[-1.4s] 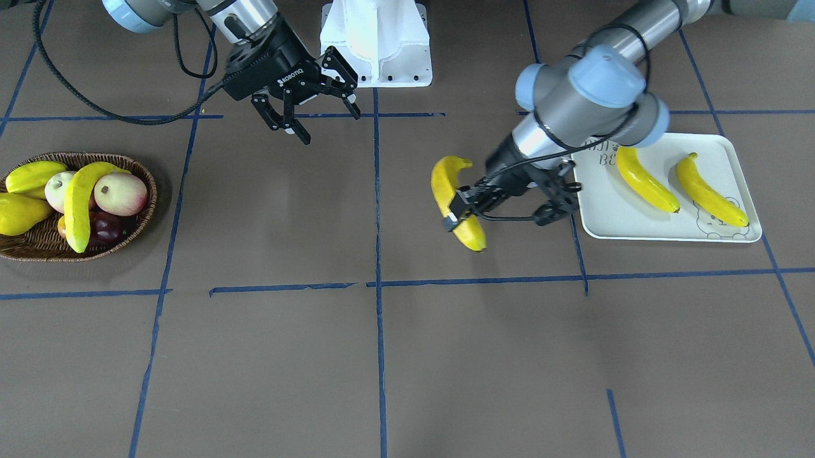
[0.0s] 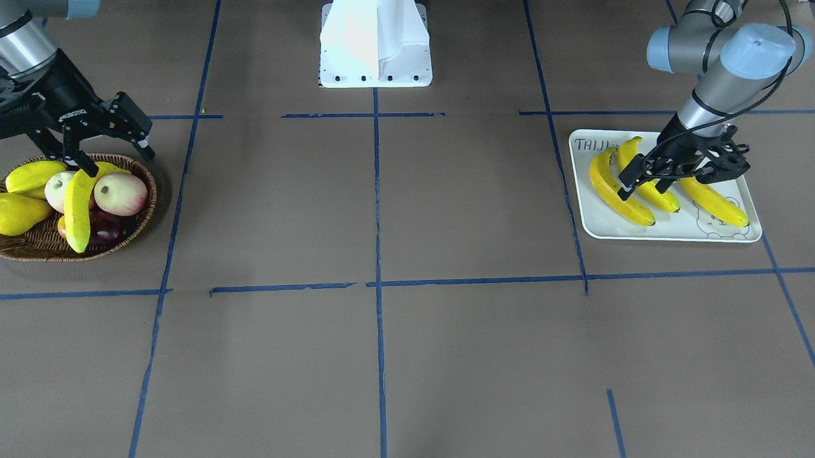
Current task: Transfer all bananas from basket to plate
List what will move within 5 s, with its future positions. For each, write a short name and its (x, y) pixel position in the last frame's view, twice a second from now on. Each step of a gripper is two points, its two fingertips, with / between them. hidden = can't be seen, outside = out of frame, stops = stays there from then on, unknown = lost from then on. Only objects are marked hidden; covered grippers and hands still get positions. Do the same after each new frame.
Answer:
greenish-yellow banana: (83, 201) (83, 201) (83, 201) (83, 201) (84, 202) (85, 202) (127, 195) (170, 188) (218, 178) (273, 165) (328, 152)
robot's left gripper: (655, 192)/(620, 198) (641, 179)/(607, 182) (635, 183)/(600, 184) (630, 185)/(596, 186) (628, 186)/(594, 187) (627, 187)/(592, 188) (626, 187)/(591, 188) (616, 191)/(581, 193) (570, 194)/(539, 200) (483, 174)/(454, 175) (418, 159)/(385, 154)
robot's right gripper: (146, 162)/(94, 175) (86, 164)/(31, 174) (98, 183)/(54, 181) (109, 188)/(67, 184) (105, 189)/(71, 185) (99, 190)/(77, 187) (93, 168)/(74, 169) (138, 160)/(119, 165) (263, 162)/(244, 168) (348, 136)/(328, 143) (366, 125)/(346, 132)

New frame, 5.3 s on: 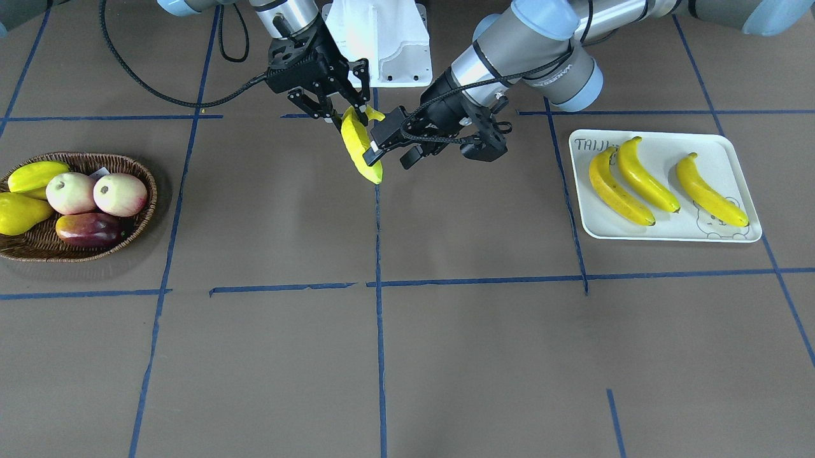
greenish-yellow banana: (360, 144) (361, 144) (362, 145) (380, 152) (414, 167) (494, 169) (584, 169) (671, 169) stops
robot's left gripper: (399, 166)/(365, 162) (381, 162)/(348, 158) (366, 163)/(354, 161) (372, 168)/(360, 166) (482, 204)/(471, 205) (650, 193)/(641, 195) (693, 178)/(683, 181) (710, 176)/(684, 182) (739, 182)/(709, 188) (811, 179)/(770, 179) outside
robot's right gripper: (367, 124)/(347, 131) (368, 124)/(348, 131) (368, 123)/(347, 130) (378, 106)/(332, 123) (347, 94)/(299, 114) (277, 114)/(229, 130) (184, 146)/(129, 158) (64, 176)/outside outside outside outside

